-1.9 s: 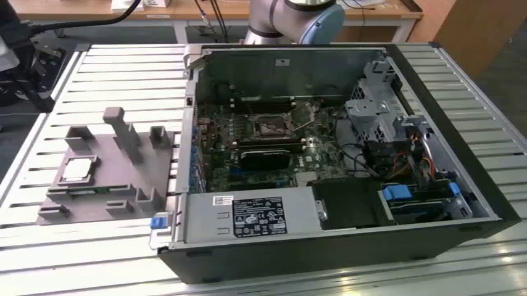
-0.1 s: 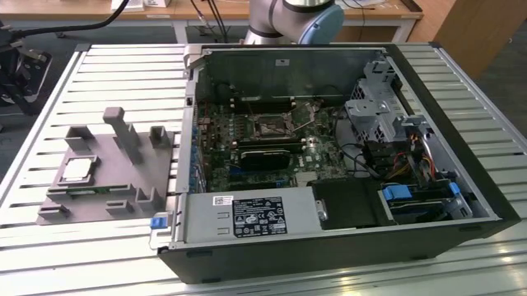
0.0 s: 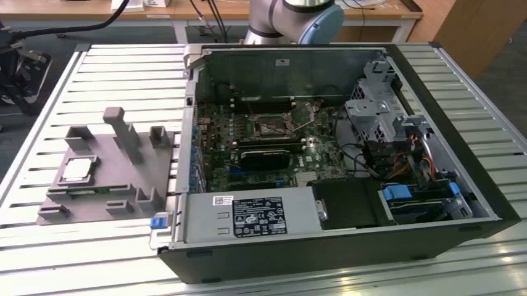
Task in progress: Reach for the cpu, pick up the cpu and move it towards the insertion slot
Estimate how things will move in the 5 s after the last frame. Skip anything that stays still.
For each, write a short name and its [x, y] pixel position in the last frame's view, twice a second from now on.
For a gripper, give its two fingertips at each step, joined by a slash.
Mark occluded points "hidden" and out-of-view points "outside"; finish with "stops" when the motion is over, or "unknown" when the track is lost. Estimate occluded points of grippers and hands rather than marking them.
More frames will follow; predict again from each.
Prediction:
gripper: [43, 112]/[43, 112] [44, 117]/[44, 117] [52, 121]/[39, 122] [61, 125]/[35, 126] [69, 127]/[30, 129] [75, 129]/[28, 132] [76, 133]/[29, 136] [78, 137]/[31, 140] [80, 140]/[34, 143] [82, 143]/[37, 146] [84, 146]/[39, 149]

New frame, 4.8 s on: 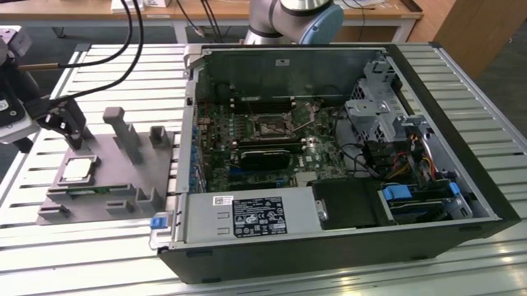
gripper: [83, 145]/[38, 148] [85, 148]/[40, 151] [87, 150]/[43, 153] [89, 152]/[46, 155] [91, 155]/[49, 158] [93, 157]/[52, 160] [96, 160]/[55, 163] [98, 162]/[58, 166] [100, 164]/[61, 167] stops

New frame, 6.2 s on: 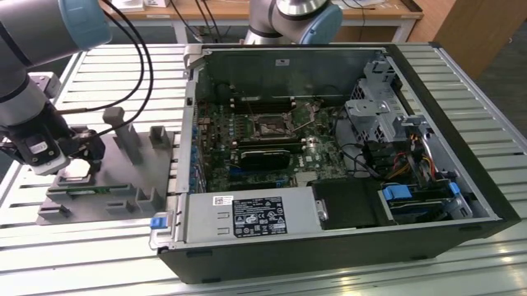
silver cpu chip: [77, 169] [77, 169] [77, 169] [75, 168] [74, 165] [70, 161] [66, 157] [61, 153] [57, 149] [54, 146] [51, 143]
gripper: [103, 167]/[65, 170] [102, 169]/[68, 171] [100, 170]/[71, 172] [97, 169]/[73, 171] [95, 166]/[70, 168] [91, 162]/[66, 164] [88, 158]/[63, 160] [85, 154]/[58, 155] [83, 151]/[56, 152] [80, 147]/[52, 149] [77, 144]/[49, 145]

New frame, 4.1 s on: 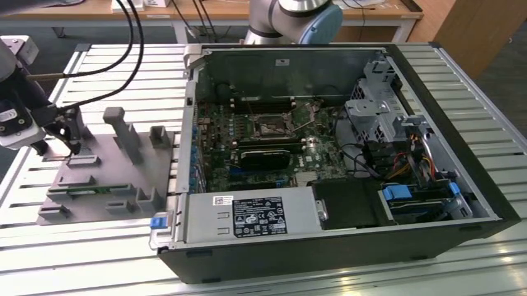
silver cpu chip: [57, 149] [53, 145] [51, 143] [48, 140] [46, 137] [44, 135] [42, 132] [40, 130] [37, 127] [33, 123] [28, 117]
gripper: [82, 150]/[55, 152] [79, 146]/[52, 148] [77, 143]/[49, 145] [75, 141]/[47, 142] [73, 138]/[44, 140] [71, 137]/[43, 138] [70, 134]/[41, 136] [68, 132]/[39, 134] [66, 129]/[36, 131] [62, 125]/[32, 126] [58, 120]/[27, 121]

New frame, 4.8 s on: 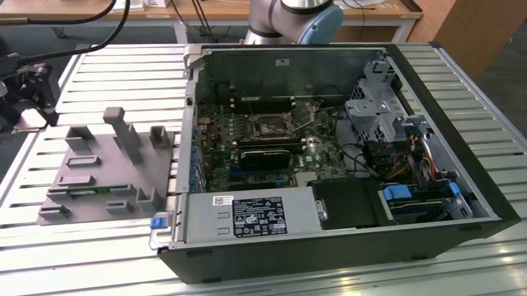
silver cpu chip: [30, 119] [25, 114] [19, 108] [14, 101] [9, 95] [4, 88] [11, 87] [23, 87] [40, 86] [50, 86] [61, 86]
gripper: [60, 122]/[29, 123] [56, 116]/[24, 118] [51, 110]/[19, 112] [47, 104]/[14, 106] [41, 98]/[8, 99] [37, 91]/[2, 92] [43, 90]/[8, 91] [56, 90]/[22, 91] [72, 89]/[38, 90] [81, 89]/[48, 90] [91, 89]/[58, 90]

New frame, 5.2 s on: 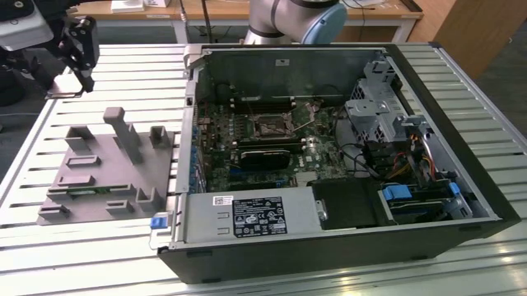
silver cpu chip: [65, 86] [77, 85] [89, 85] [101, 84] [114, 84] [130, 83] [144, 82] [159, 81] [173, 81] [187, 81] [199, 80]
gripper: [95, 88]/[62, 90] [104, 88]/[71, 89] [115, 88]/[82, 89] [127, 87]/[95, 89] [140, 87]/[109, 88] [155, 86]/[124, 88] [169, 86]/[138, 87] [182, 85]/[152, 86] [196, 85]/[166, 86] [209, 84]/[179, 85] [221, 83]/[192, 84]

